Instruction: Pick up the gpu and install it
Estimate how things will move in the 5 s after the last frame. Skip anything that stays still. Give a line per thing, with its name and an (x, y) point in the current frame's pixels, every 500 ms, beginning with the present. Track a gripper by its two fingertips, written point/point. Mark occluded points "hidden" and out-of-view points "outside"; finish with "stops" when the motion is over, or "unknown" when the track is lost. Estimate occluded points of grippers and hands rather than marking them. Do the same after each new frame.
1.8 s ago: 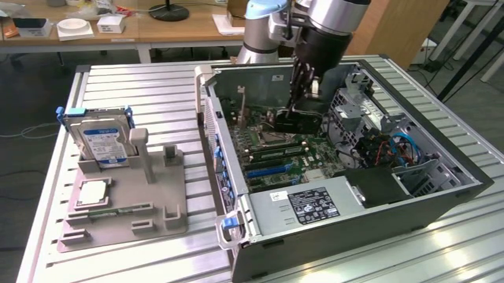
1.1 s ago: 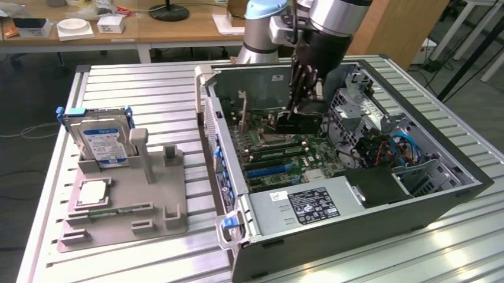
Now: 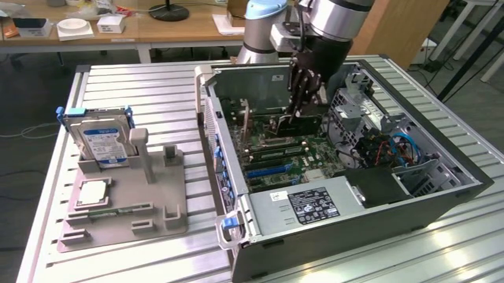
black graphics card: (287, 127) (286, 131) (285, 136) (283, 139) (282, 143) (281, 147) (280, 150) (279, 151) (278, 152) (276, 155) (275, 157)
gripper: (291, 117)/(294, 123) (291, 122)/(293, 128) (289, 125)/(291, 131) (288, 128)/(291, 133) (288, 133)/(291, 139) (287, 140)/(290, 147) (282, 142)/(285, 148) (281, 143)/(284, 149) (281, 144)/(284, 151) (279, 147)/(282, 153) (277, 148)/(280, 154)

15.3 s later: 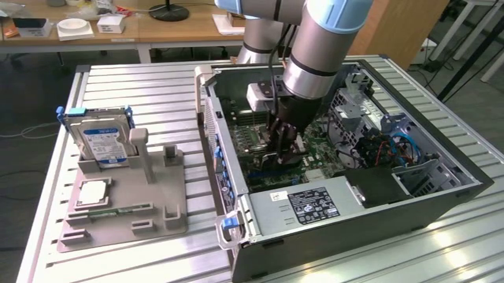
gripper: (271, 154)/(276, 165) (271, 148)/(278, 163) (273, 142)/(280, 157) (273, 144)/(279, 156) (275, 147)/(277, 152) (276, 151)/(276, 151) stops

